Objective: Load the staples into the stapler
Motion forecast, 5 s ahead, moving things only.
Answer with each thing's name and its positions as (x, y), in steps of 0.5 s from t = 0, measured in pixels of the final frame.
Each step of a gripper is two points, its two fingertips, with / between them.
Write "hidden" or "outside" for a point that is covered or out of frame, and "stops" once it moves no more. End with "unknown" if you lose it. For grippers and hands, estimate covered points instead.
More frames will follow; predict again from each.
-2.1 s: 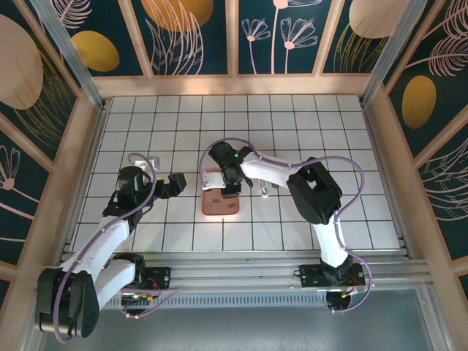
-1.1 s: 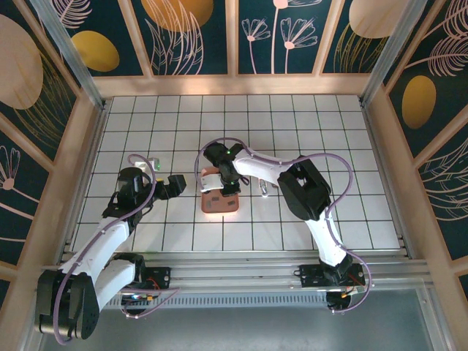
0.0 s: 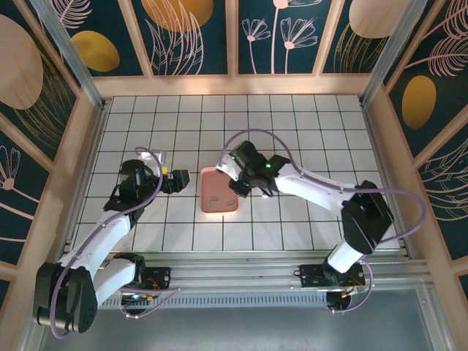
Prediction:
robot's left gripper: (167, 168)/(187, 171) (186, 169)/(205, 173) (187, 168)/(206, 173) (187, 168)/(206, 173) (187, 168)/(206, 173) (187, 169)/(206, 173) (188, 169)/(206, 173) (188, 168)/(206, 174) (195, 148)/(212, 162) (205, 149)/(219, 167) (206, 148)/(220, 165)
robot's right gripper: (233, 183)/(234, 182) (264, 203)/(266, 202) (271, 215)/(274, 215) (267, 206)/(274, 207) (268, 211)/(275, 212) (267, 210)/(273, 211) (267, 212)/(272, 213) (269, 213)/(272, 213) (274, 191)/(277, 191) (281, 171)/(284, 171) (274, 173)/(277, 173)

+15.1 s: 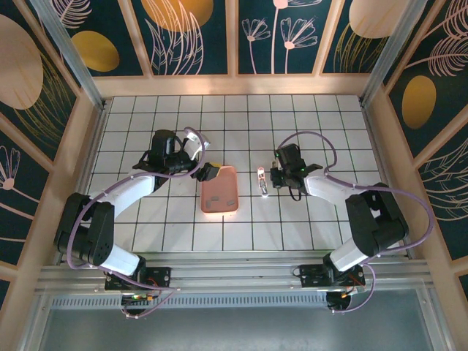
robot's left gripper: (206, 147)/(220, 165) (206, 147)/(220, 165) (206, 147)/(220, 165) (206, 147)/(220, 165) (206, 147)/(220, 165) (206, 147)/(220, 165) (206, 147)/(220, 165) (206, 147)/(220, 165) (207, 144)/(221, 162) (215, 134)/(230, 147) (216, 125)/(232, 135)

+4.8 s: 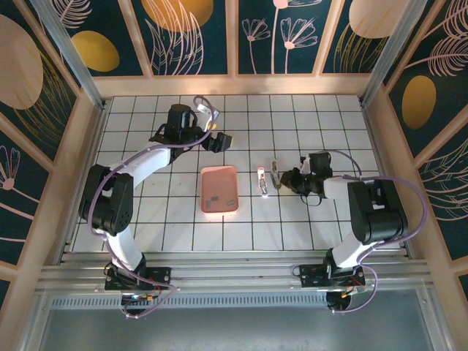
staple strip: (276, 177) (276, 177) (276, 177) (276, 177) (276, 177) (276, 177) (277, 177) (277, 176) (279, 177) (286, 182) (292, 187)
robot's right gripper: (281, 180)/(283, 182) (279, 177)/(282, 179) (277, 175)/(279, 177) (276, 175)/(278, 177) (277, 177)/(280, 179) (276, 178)/(279, 180) (276, 179)/(279, 181) (276, 179)/(277, 180) (276, 174)/(277, 174) (286, 177)/(287, 178) (292, 186)/(293, 186)

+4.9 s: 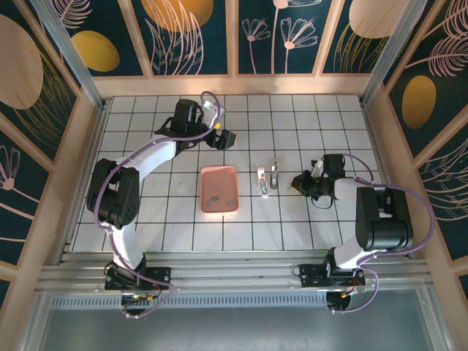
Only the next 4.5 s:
robot's left gripper: (220, 126)/(235, 136) (220, 126)/(236, 136) (219, 128)/(235, 139) (211, 138)/(227, 152) (209, 141)/(225, 157) (208, 146)/(223, 162) (207, 146)/(223, 162) (207, 146)/(223, 162) (206, 152)/(222, 166) (205, 150)/(222, 165)
robot's right gripper: (291, 185)/(292, 185) (294, 188)/(296, 190) (301, 181)/(306, 184) (297, 185)/(304, 188) (293, 184)/(299, 187) (292, 187)/(298, 189) (292, 187)/(297, 189) (293, 187)/(296, 188) (278, 168)/(280, 169) (274, 175)/(276, 175)

